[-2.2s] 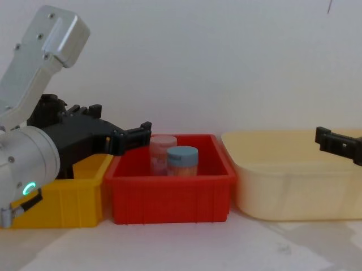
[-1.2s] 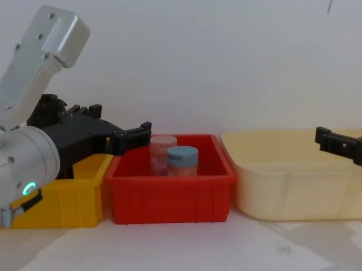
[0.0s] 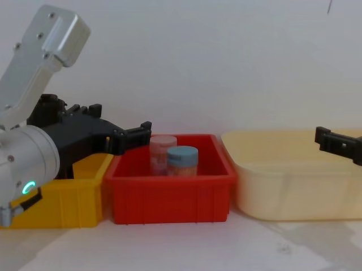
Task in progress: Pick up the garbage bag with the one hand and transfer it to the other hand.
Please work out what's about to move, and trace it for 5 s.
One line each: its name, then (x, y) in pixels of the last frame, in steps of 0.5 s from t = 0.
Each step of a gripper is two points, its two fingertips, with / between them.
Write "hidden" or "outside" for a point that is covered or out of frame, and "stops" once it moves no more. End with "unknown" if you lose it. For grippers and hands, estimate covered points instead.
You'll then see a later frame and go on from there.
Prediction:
left gripper: (147, 133)/(97, 114) (147, 109)/(95, 89) (116, 103)/(62, 84) (63, 107)/(7, 93) (36, 115)/(3, 111) (40, 116)/(7, 113) (44, 120)/(14, 118) (54, 118)/(25, 116) (62, 115)/(32, 112) (61, 114)/(37, 110) (58, 114)/(39, 110)
right gripper: (318, 135)/(361, 133) (292, 121)/(342, 119) (256, 108)/(302, 106) (213, 95)/(249, 95) (193, 93)/(225, 93) (191, 98)/(223, 97) (195, 103)/(227, 102) (199, 99)/(231, 98) (192, 96)/(225, 95) (181, 104)/(212, 103) (159, 124)/(187, 121)

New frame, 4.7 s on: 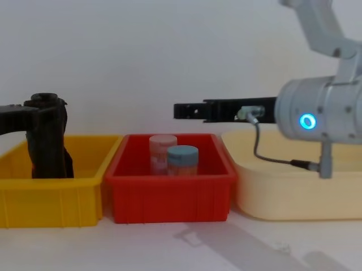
black garbage bag roll: (48, 153) (48, 153) (48, 153) (48, 153) (48, 153) (48, 153) (48, 153) (48, 153) (48, 153) (49, 150) (51, 146)
toothpick jar with blue lid: (182, 173) (182, 173) (182, 173) (182, 173) (182, 173) (182, 173) (183, 172) (184, 172) (185, 172) (185, 169) (186, 166)
left gripper: (58, 115)/(39, 111) (58, 114)/(39, 110) (58, 114)/(39, 110) (58, 114)/(39, 110) (58, 114)/(39, 110) (58, 114)/(39, 110) (58, 114)/(39, 110) (58, 114)/(39, 110) (58, 114)/(39, 110) (60, 112)/(41, 108) (63, 108)/(43, 105)
right gripper: (175, 111)/(206, 110) (148, 133)/(175, 129) (146, 133)/(172, 128) (144, 133)/(169, 128) (152, 141)/(175, 135) (157, 154)/(180, 146) (160, 156)/(180, 149) (162, 156)/(179, 150) (165, 156)/(179, 151) (165, 154)/(179, 149) (166, 150)/(180, 146)

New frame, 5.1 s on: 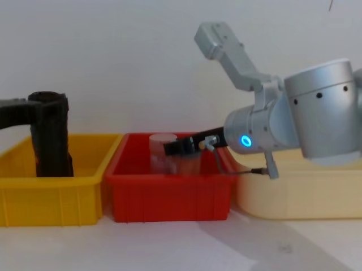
black garbage bag roll: (51, 146) (66, 96) (82, 45) (124, 38) (154, 37) (182, 38) (195, 39) stops
toothpick jar with blue lid: (186, 165) (196, 119) (237, 72) (302, 78) (315, 111) (315, 150) (328, 167) (337, 169) stops
left gripper: (63, 108)/(43, 104) (80, 52)/(63, 49) (98, 0)/(83, 0) (134, 0)/(120, 0) (163, 0)/(150, 0) (190, 0)/(179, 0) (203, 0)/(192, 0) stops
right gripper: (166, 150)/(180, 145) (178, 97)/(193, 93) (222, 47)/(238, 45) (286, 56)/(302, 54) (303, 68)/(323, 66) (307, 80)/(333, 78) (304, 86)/(333, 82) (283, 79)/(313, 76) (235, 65)/(267, 63) (194, 57)/(224, 53) (178, 56)/(207, 51)

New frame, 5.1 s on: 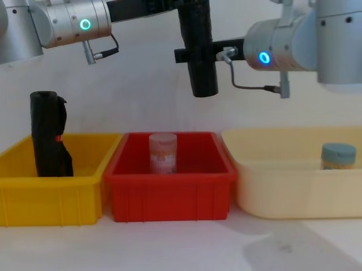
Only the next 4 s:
black garbage bag roll: (197, 39) (197, 39) (196, 39) (194, 40) (199, 38) (233, 32) (294, 76) (334, 153) (343, 166)
left gripper: (206, 0)/(195, 0) (206, 0)/(195, 0) (206, 0)/(195, 0) (205, 0)/(196, 0) (204, 0)/(204, 0) stops
right gripper: (176, 56)/(205, 51) (171, 60)/(197, 55) (173, 60)/(193, 56) (174, 60)/(192, 56) (179, 58)/(197, 55) (212, 52)/(230, 49) (259, 50)/(282, 47) (278, 50)/(309, 48) (283, 50)/(315, 48)

